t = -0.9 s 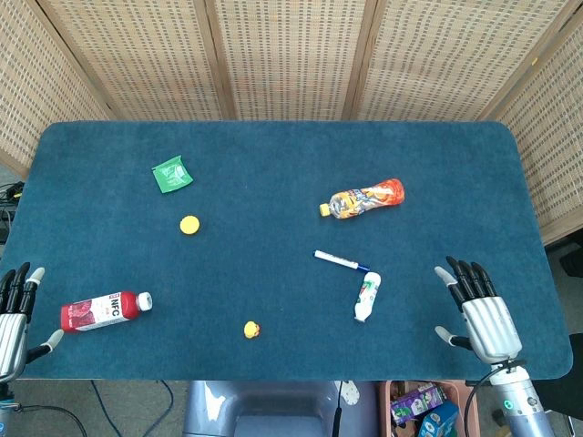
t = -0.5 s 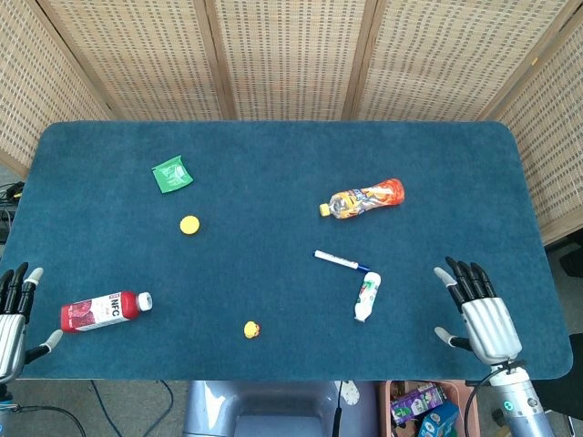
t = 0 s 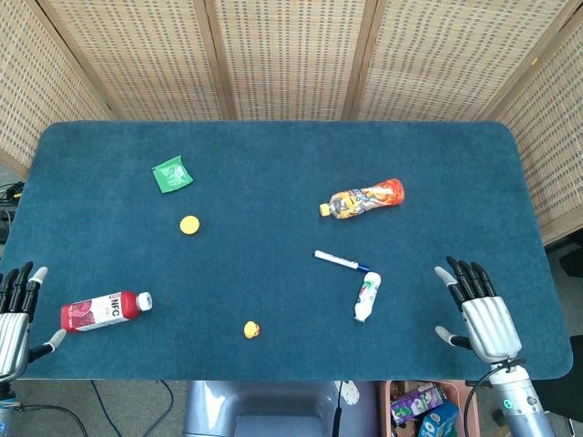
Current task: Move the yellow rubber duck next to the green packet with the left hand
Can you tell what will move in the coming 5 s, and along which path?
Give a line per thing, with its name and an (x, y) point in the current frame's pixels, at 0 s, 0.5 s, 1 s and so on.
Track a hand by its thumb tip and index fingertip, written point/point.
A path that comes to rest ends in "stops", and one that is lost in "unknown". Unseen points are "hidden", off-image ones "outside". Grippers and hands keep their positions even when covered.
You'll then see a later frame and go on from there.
yellow rubber duck: (251, 330) (251, 330) (251, 330) (251, 330) (251, 330) (251, 330) (252, 330) (251, 322) (227, 267) (187, 229) (175, 217)
left hand: (64, 331)/(46, 269) (97, 326)/(95, 264) (187, 319)/(208, 282) (226, 329)/(245, 307) (230, 334)/(250, 314) (238, 336)/(256, 318) (244, 336)/(258, 321) (244, 329)/(255, 315) (221, 274)/(228, 259) (184, 237)/(186, 221) (171, 226)/(171, 211)
right hand: (437, 328)/(436, 268) (442, 326)/(443, 266) (455, 317)/(459, 259) (469, 316)/(479, 257) (467, 315)/(477, 255) (470, 313)/(483, 254) (473, 312)/(486, 253) (474, 311)/(488, 252) (474, 311)/(487, 253) stops

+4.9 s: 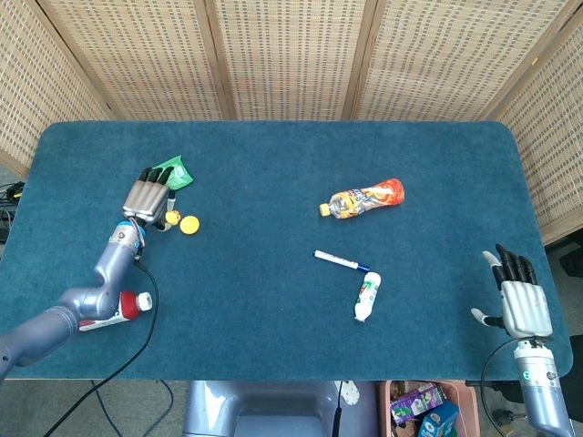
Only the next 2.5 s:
yellow rubber duck: (173, 217) (180, 221) (186, 223) stops
left hand: (169, 225)/(169, 210) (177, 229)/(178, 214) (182, 231)/(185, 215) (184, 229)/(189, 206) (171, 241)/(175, 195) (149, 260)/(148, 200)
right hand: (473, 310)/(484, 252) (472, 311)/(483, 253) (471, 311)/(483, 253) (471, 310)/(482, 253) (465, 312)/(475, 254) (457, 314)/(465, 256)

